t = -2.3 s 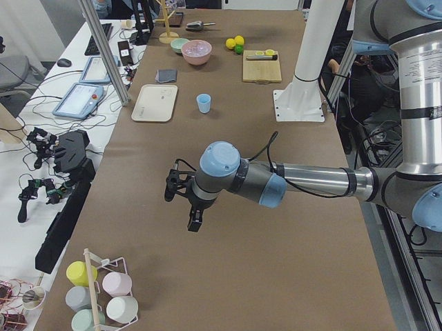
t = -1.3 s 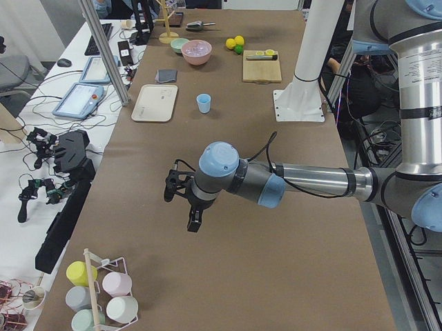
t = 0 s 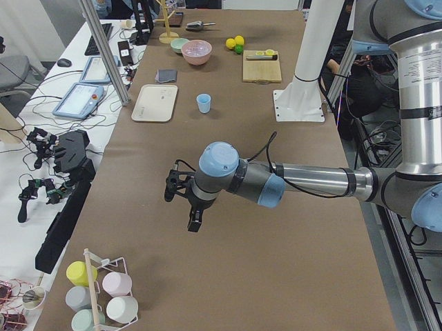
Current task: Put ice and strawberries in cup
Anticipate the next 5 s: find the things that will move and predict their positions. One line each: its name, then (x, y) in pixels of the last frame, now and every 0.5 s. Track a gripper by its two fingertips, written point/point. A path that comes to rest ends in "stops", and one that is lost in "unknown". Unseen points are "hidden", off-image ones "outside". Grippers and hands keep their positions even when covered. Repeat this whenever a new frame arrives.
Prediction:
left gripper: (193, 231)/(194, 228) (193, 231)/(194, 229) (193, 232)/(195, 229) (194, 232)/(195, 229) (194, 233)/(195, 231) (193, 236)/(194, 233) (191, 236)/(193, 233) (189, 234)/(190, 231) (186, 233)/(187, 231) (181, 234)/(183, 231) (177, 234)/(179, 231)
right gripper: outside outside outside outside outside outside outside outside (201, 29)/(201, 28) (198, 43)/(198, 41) (196, 49)/(196, 47)

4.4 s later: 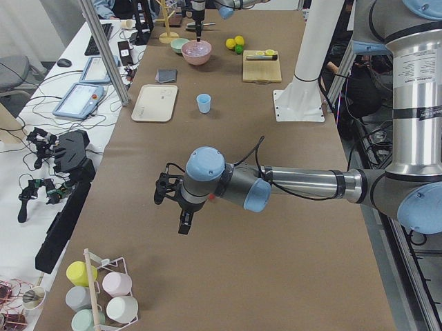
clear ice cube: (194, 54) (194, 54) (194, 54) (194, 54) (194, 54) (194, 54) (192, 53) (189, 48) (189, 50) (195, 67) (201, 83)
left gripper: (182, 234)/(184, 231) (178, 234)/(180, 231) (174, 234)/(175, 231) stops
right gripper: (198, 41)/(198, 39) (196, 47)/(196, 45) (195, 53)/(195, 51) (194, 55)/(194, 52) (194, 56)/(194, 54) (194, 55)/(194, 54) (192, 53)/(192, 52) (189, 48)/(189, 47) (189, 50)/(189, 49) (195, 67)/(195, 65) (201, 83)/(201, 82)

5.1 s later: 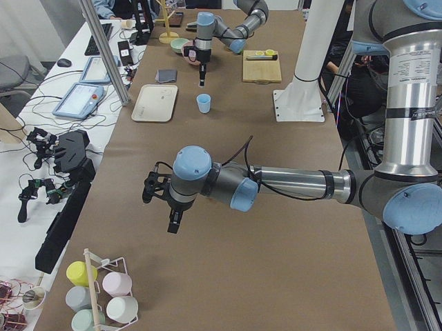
left gripper: (171, 232)/(173, 230) (171, 233)/(172, 230) (170, 233)/(171, 230) (169, 232)/(170, 229) (168, 230)/(169, 228) (167, 229)/(169, 227) (167, 228)/(168, 225) (165, 227)/(167, 224) stops
right gripper: (202, 86)/(202, 85) (202, 90)/(202, 88) (203, 94)/(203, 92) (195, 82)/(195, 80) (191, 66)/(191, 64) (193, 52)/(193, 50) (195, 39)/(195, 37) (196, 46)/(196, 44) (197, 53)/(197, 51) stops

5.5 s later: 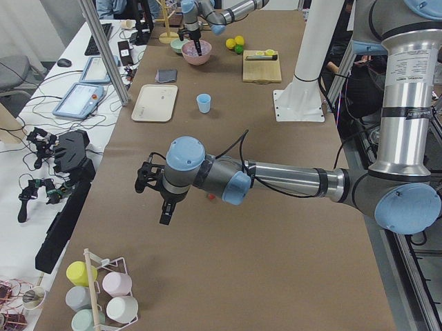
clear ice cube: (200, 54) (196, 52) (193, 50) (198, 70) (202, 85) (203, 92) (204, 97) hidden hidden hidden hidden
right gripper: (200, 55)/(200, 54) (196, 52)/(196, 51) (193, 50)/(193, 49) (198, 71)/(198, 69) (202, 86)/(202, 85) (203, 92)/(203, 91) (202, 89)/(202, 88) (196, 67)/(196, 65) (191, 47)/(191, 45) (193, 52)/(192, 49) (194, 55)/(194, 52)

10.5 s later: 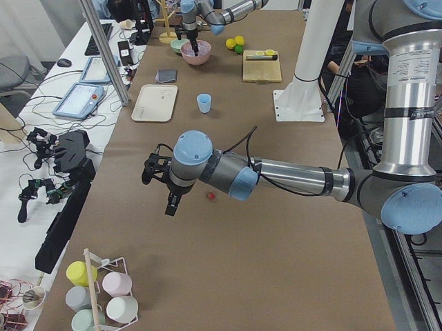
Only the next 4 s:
clear ice cube: (196, 54) (195, 53) (194, 51) (196, 52) (199, 54) (202, 59) (204, 73) (206, 88) (208, 94)
left gripper: (169, 215)/(171, 212) (170, 216)/(171, 213) (170, 217)/(172, 214) (172, 218)/(173, 215) (173, 220)/(175, 217) (175, 221)/(176, 218) (175, 223)/(176, 220) stops
right gripper: (196, 56)/(196, 54) (195, 54)/(195, 52) (194, 52)/(194, 50) (196, 53)/(196, 51) (199, 55)/(199, 53) (202, 59)/(202, 58) (204, 74)/(204, 73) (206, 89)/(206, 87) (208, 94)/(208, 93)

